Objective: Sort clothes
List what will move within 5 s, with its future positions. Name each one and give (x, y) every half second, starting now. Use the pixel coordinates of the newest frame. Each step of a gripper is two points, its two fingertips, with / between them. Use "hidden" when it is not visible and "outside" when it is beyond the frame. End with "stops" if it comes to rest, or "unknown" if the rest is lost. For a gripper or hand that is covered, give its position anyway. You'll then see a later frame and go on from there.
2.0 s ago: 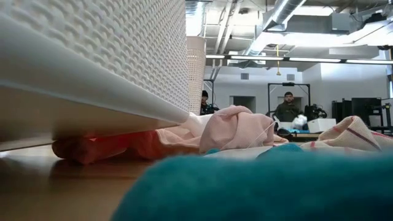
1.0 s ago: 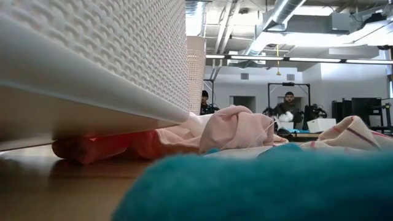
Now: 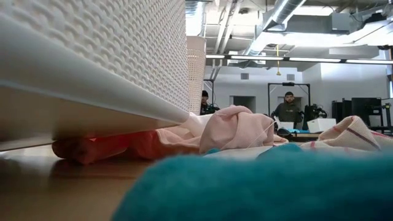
robot's left gripper: outside outside outside outside outside outside (9, 36)/outside (14, 42)/outside (15, 77)/outside outside outside
robot's right gripper: outside outside outside outside outside outside (301, 40)/(287, 47) (309, 63)/(293, 69) (311, 66)/(294, 73) (310, 74)/(293, 79) (304, 78)/(288, 82)

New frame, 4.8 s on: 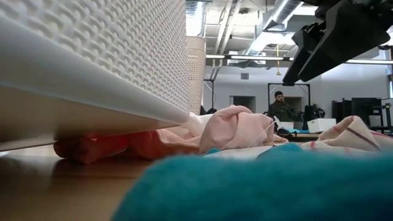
white cloth: (208, 125) (208, 125) (208, 125) (208, 125) (208, 125) (208, 125) (208, 126) (214, 113) hidden hidden hidden
robot's right gripper: (304, 77)/(288, 81) (298, 80)/(284, 83) (296, 79)/(282, 83) (296, 79)/(282, 82) (290, 71)/(277, 77) (272, 81)/(259, 87) (219, 113)/(215, 116) (219, 124)/(218, 124) (236, 7)/(236, 7) outside outside

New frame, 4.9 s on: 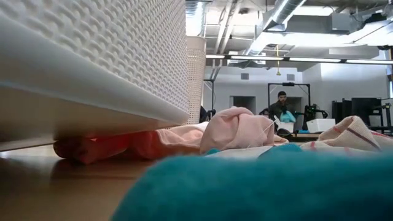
robot's right gripper: outside outside outside outside outside outside outside outside outside outside outside/(365, 107)

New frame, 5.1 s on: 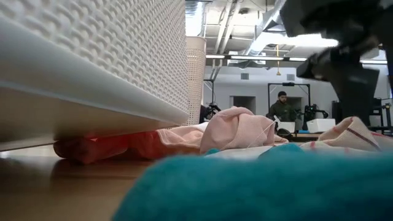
cream cloth with red stripes: (350, 139) (345, 143) (345, 144) (333, 124) (296, 73) (259, 23) hidden hidden hidden hidden (198, 5)
robot's right gripper: outside/(366, 123) (375, 151)/(344, 149) (362, 152)/(360, 151) (343, 104)/(342, 104) outside outside outside outside outside outside outside

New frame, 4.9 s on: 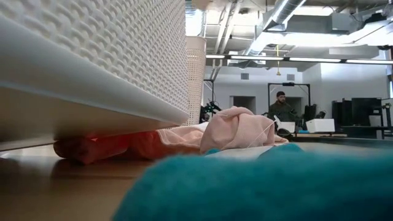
cream cloth with red stripes: (200, 2) (189, 16) hidden hidden hidden hidden hidden hidden hidden hidden hidden
robot's left gripper: outside (174, 11)/(174, 11) outside outside outside outside outside outside outside outside outside
robot's right gripper: outside outside outside outside outside/(305, 0) outside/(298, 8) (297, 40)/(292, 42) (286, 91)/(285, 89) (275, 113)/(277, 111) (273, 125)/(277, 123) (272, 126)/(275, 125)

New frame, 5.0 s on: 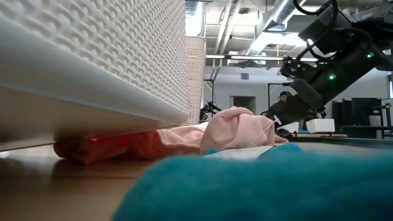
peach cloth with red patch: (265, 139) hidden hidden (262, 132) (246, 50) hidden hidden hidden hidden hidden hidden
robot's right gripper: (272, 126)/(275, 125) (270, 147)/(273, 145) (269, 156)/(269, 156) (266, 123)/(266, 123) (261, 40)/(261, 40) outside outside outside outside outside outside

